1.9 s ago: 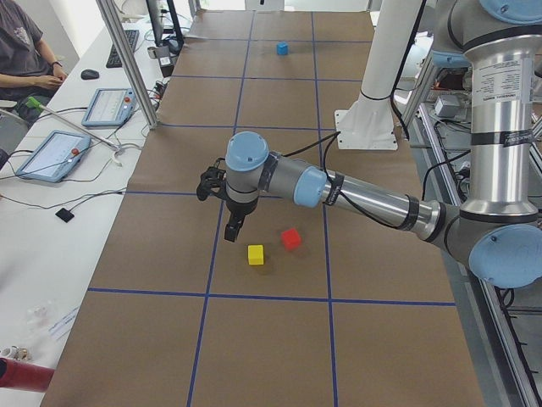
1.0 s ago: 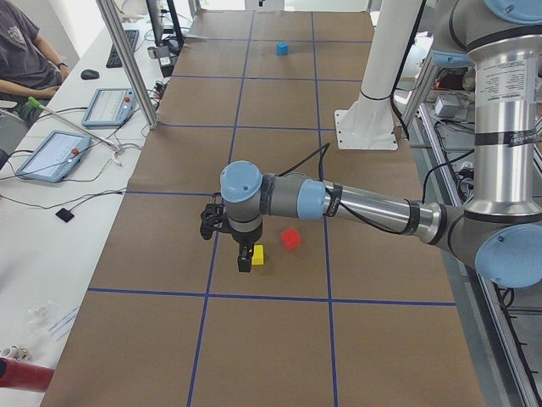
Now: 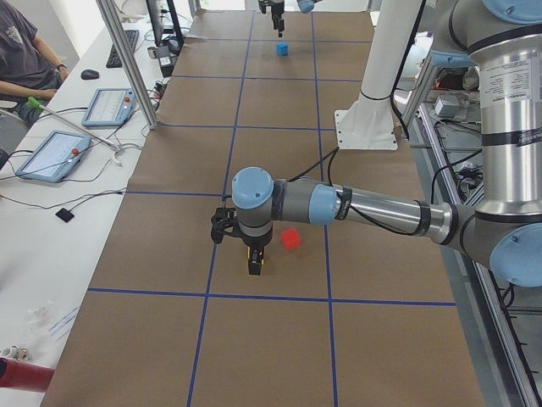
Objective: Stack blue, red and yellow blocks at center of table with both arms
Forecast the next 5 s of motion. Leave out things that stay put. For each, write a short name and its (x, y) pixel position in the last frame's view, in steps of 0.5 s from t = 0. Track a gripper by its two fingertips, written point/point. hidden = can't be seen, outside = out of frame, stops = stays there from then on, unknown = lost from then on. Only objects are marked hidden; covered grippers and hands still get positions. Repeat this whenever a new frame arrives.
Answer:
blue block: (282, 48) (282, 48) (282, 48) (282, 48) (278, 56) (272, 66) (267, 76) (264, 99) (261, 119) (259, 122) (258, 123)
robot's right gripper: (283, 41)/(278, 34) (288, 45)/(281, 38) (289, 50)/(282, 43) (288, 53)/(281, 47) (287, 54)/(281, 50) (280, 53)/(277, 49) (269, 82)/(269, 78) (265, 115)/(267, 109) (262, 125)/(264, 119) (261, 129)/(262, 123) (261, 130)/(262, 123)

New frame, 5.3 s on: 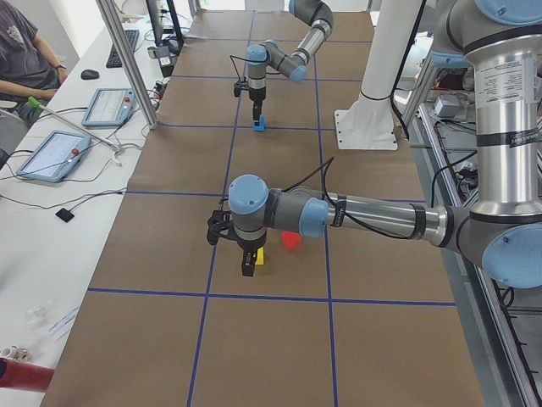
red block: (290, 239) (290, 239) (290, 239) (291, 240) (291, 242) (281, 196) (271, 148) (261, 122) (256, 108) (257, 111) (258, 113)
robot's left gripper: (250, 271)/(255, 242) (261, 248)/(260, 223) (284, 249)/(277, 227) (296, 250)/(288, 230) (297, 250)/(291, 236) (293, 224)/(289, 212) (274, 156)/(273, 146) (262, 118)/(263, 110) (256, 116)/(258, 108) (259, 119)/(262, 113) (260, 120)/(262, 113)
robot's right gripper: (259, 127)/(261, 117) (255, 96)/(257, 88) (257, 83)/(258, 76) (257, 83)/(258, 75) (257, 82)/(259, 74) (256, 75)/(257, 68) (259, 60)/(259, 52) (262, 50)/(261, 41) stops

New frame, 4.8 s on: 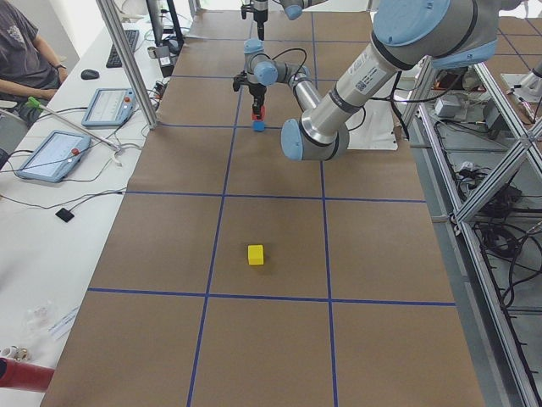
robot's left gripper: (259, 120)/(262, 113) (259, 120)/(262, 113) (259, 121)/(261, 114) (259, 121)/(261, 114) (259, 121)/(261, 113) (257, 116)/(259, 104) (252, 140)/(257, 126) (232, 215)/(240, 196) (231, 263)/(237, 241) (237, 265)/(239, 242) (248, 266)/(247, 243)

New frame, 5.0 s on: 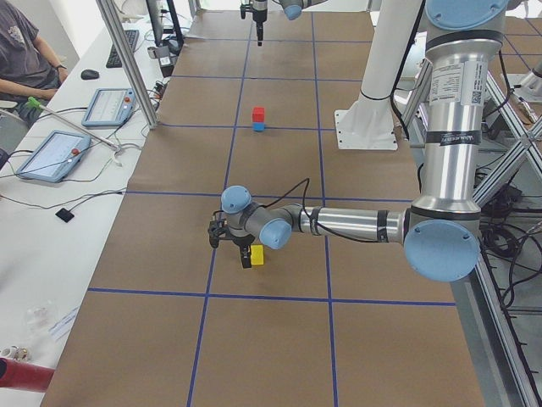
yellow block: (256, 254) (253, 229) (250, 204) (250, 170) (258, 109) (256, 99) (256, 101) (256, 102) stops
robot's left gripper: (248, 265)/(247, 243) (255, 270)/(254, 247) (258, 253)/(257, 240) (249, 169)/(248, 159) (259, 115)/(258, 107) (256, 108)/(256, 101) (256, 110)/(256, 103) stops

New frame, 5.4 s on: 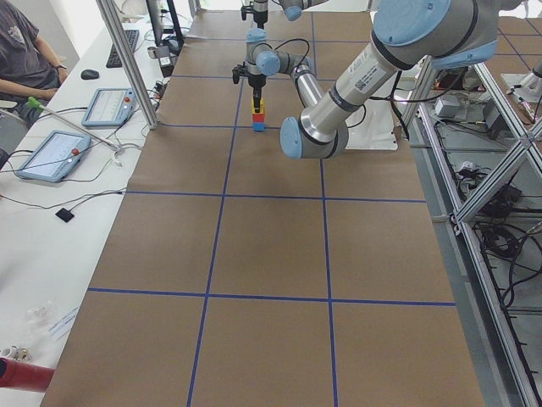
robot's left gripper: (258, 114)/(259, 105) (257, 106)/(259, 93) (253, 127)/(257, 113) (219, 200)/(230, 181) (215, 250)/(226, 224) (224, 269)/(234, 242) (221, 268)/(233, 241) (218, 261)/(231, 234) (218, 258)/(231, 232) (217, 255)/(231, 229) (216, 247)/(230, 222)
robot's right gripper: (263, 49)/(262, 40) (263, 49)/(262, 40) (256, 33)/(257, 25) (262, 13)/(262, 7) (257, 12)/(258, 6) (252, 14)/(253, 7) (252, 18)/(253, 11) (254, 22)/(254, 15) stops

